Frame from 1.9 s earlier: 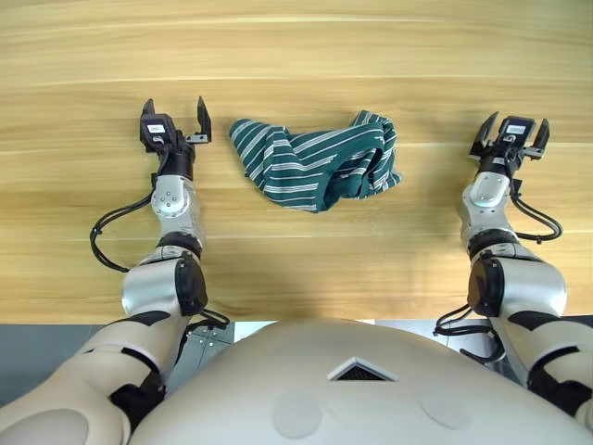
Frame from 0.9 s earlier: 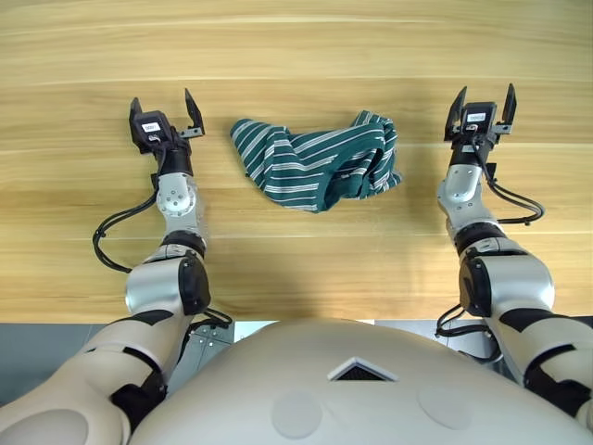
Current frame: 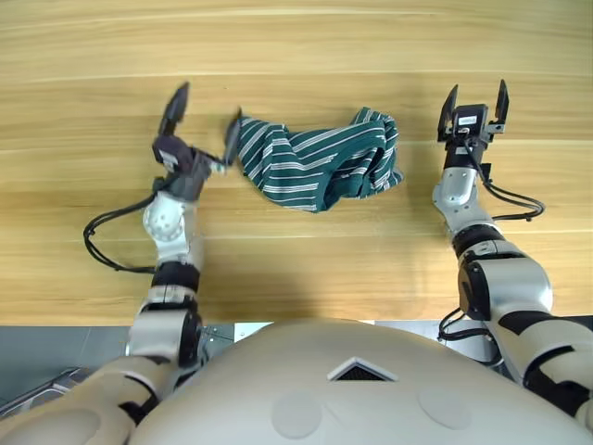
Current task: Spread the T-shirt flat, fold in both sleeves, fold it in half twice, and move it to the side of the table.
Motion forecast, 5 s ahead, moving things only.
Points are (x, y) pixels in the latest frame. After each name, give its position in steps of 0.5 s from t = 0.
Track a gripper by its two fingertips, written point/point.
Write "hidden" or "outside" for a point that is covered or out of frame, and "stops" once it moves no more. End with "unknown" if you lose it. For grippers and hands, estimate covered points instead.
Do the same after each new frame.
green striped T-shirt: (318, 163) (318, 163) (320, 161) (321, 160) (321, 160) (321, 159) (308, 149) (275, 128) (244, 100) (236, 106) (227, 103)
left gripper: (187, 82)/(240, 108) (263, 187)/(276, 226) (255, 156)/(276, 197) (253, 150)/(271, 184) (254, 154)/(263, 171) (245, 144)/(250, 150) (204, 107)/(211, 110) (166, 52)/(173, 53) (128, 2)/(137, 2) (116, 11)/(124, 13) (106, 8)/(113, 10)
right gripper: (457, 84)/(502, 79) (478, 50)/(531, 41) (470, 58)/(520, 48) (462, 66)/(511, 55) (456, 71)/(504, 59) (444, 98)/(491, 77) (388, 172)/(422, 143) (326, 204)/(351, 171) (311, 173)/(336, 142) (322, 122)/(354, 89) (312, 139)/(334, 103)

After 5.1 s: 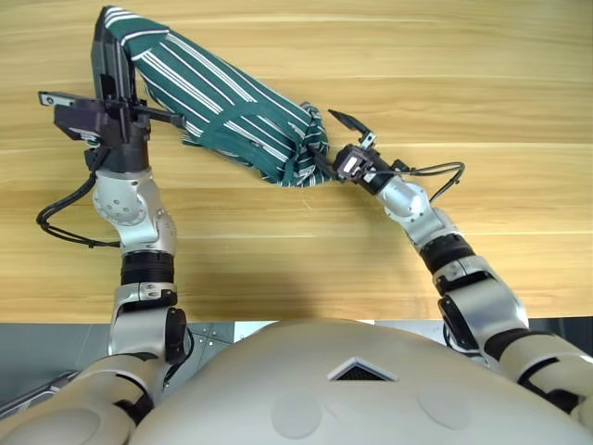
green striped T-shirt: (225, 102) (207, 98) (210, 101) (223, 87) (225, 92) (232, 90) (209, 99) (206, 95) (223, 95) (233, 96) (231, 91)
left gripper: (104, 6)/(111, 8) (78, 6)/(85, 7) (81, 19)/(89, 19) (117, 0)/(126, 0) (142, 1)/(151, 1) (109, 7)/(116, 8) (76, 3)/(83, 4) (75, 0)/(83, 1) (121, 0)/(129, 0) (150, 0)/(159, 0) (134, 0)/(143, 0)
right gripper: (309, 146)/(328, 109) (337, 130)/(367, 102) (309, 164)/(331, 127) (279, 148)/(298, 111) (289, 117)/(321, 73) (322, 50)/(376, 12) (304, 94)/(348, 57) (314, 187)/(331, 155) (297, 189)/(301, 163) (279, 171)/(284, 145) (291, 161)/(307, 132)

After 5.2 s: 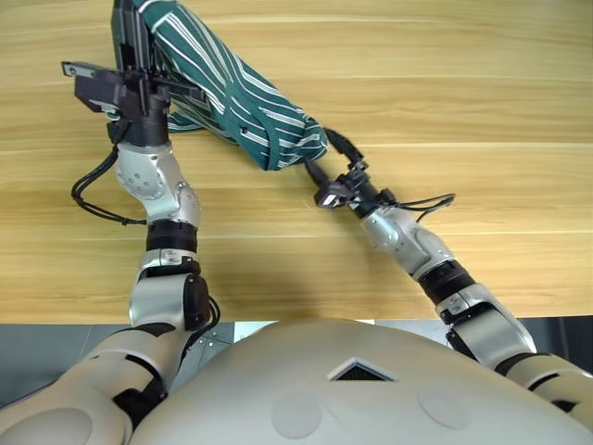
green striped T-shirt: (229, 87) (241, 94) (237, 85) (227, 79) (213, 81) (196, 85) (197, 87) (212, 88) (278, 84) (287, 108) hidden
left gripper: (120, 0)/(129, 0) (153, 0)/(161, 0) (135, 0)/(144, 0) (100, 0)/(109, 0) (81, 0)/(90, 0) (65, 0)/(72, 0) (67, 5)/(74, 6) (72, 16)/(80, 17) (112, 10)/(120, 10) (136, 0)/(145, 0) outside
right gripper: (304, 159)/(324, 128) (243, 175)/(253, 143) (264, 150)/(283, 115) (288, 145)/(310, 107) (297, 140)/(319, 102) (308, 131)/(331, 94) (312, 128)/(332, 94) (348, 104)/(353, 100) (452, 63)/(459, 60) (437, 0)/(447, 0) outside

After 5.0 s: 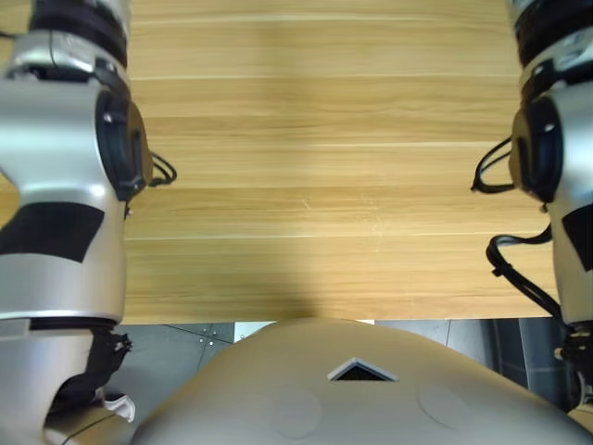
green striped T-shirt: hidden (327, 122) (328, 122) (329, 121) (324, 121) (307, 133) stops
left gripper: outside (218, 165)/(222, 171) (196, 159)/(210, 171) (188, 143)/(208, 162) (234, 105)/(244, 128) (208, 126)/(224, 151) (211, 128)/(228, 150) (140, 134)/(167, 151) (129, 161)/(152, 177) (191, 187)/(199, 205) (184, 165)/(192, 184)
right gripper: outside (401, 194)/(403, 188) (415, 196)/(426, 183) (421, 188)/(443, 166) (398, 146)/(417, 123) (414, 142)/(428, 121) (431, 120)/(453, 100) (409, 83)/(437, 60) (373, 69)/(400, 41) (355, 79)/(379, 50) (357, 82)/(381, 54)

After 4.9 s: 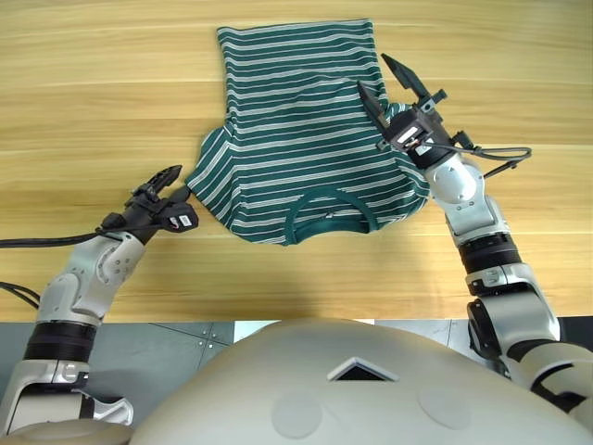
green striped T-shirt: (309, 137) (309, 137) (309, 137) (310, 137) (313, 136) (317, 132) (318, 133) (310, 140) (291, 151) stops
left gripper: (182, 165)/(191, 184) (191, 164)/(198, 185) (190, 169)/(194, 178) (195, 165)/(198, 169) (220, 158)/(224, 162) (252, 152)/(256, 157) (262, 153)/(271, 166) (257, 164)/(275, 197) (223, 162)/(251, 207) (222, 119)/(272, 172) (214, 108)/(268, 158)
right gripper: (358, 81)/(381, 53) (357, 86)/(380, 60) (358, 89)/(381, 63) (359, 88)/(382, 62) (358, 90)/(381, 64) (355, 91)/(378, 67) (357, 89)/(381, 65) (390, 90)/(415, 64) (434, 177)/(449, 158) (434, 185)/(443, 167) (415, 177)/(420, 156)

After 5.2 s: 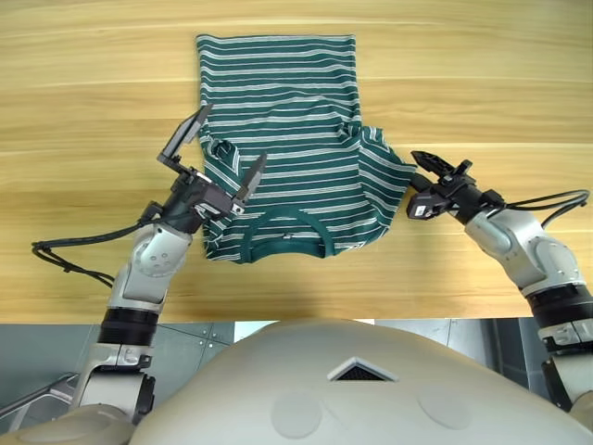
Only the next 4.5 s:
left gripper: (211, 104)/(266, 152) (210, 104)/(265, 152) (208, 103)/(264, 152) (208, 103)/(264, 151) (194, 100)/(252, 147) (183, 179)/(212, 224) (219, 207)/(233, 252) (233, 223)/(235, 249) (219, 241)/(221, 247) (218, 236)/(220, 241)
right gripper: (408, 173)/(411, 152) (398, 162)/(401, 147) (388, 152)/(391, 142) (366, 154)/(368, 150) (338, 178)/(344, 164) (401, 110)/(426, 76) (420, 108)/(445, 74) (420, 112)/(445, 78) (423, 192)/(429, 168) (399, 226)/(399, 204)

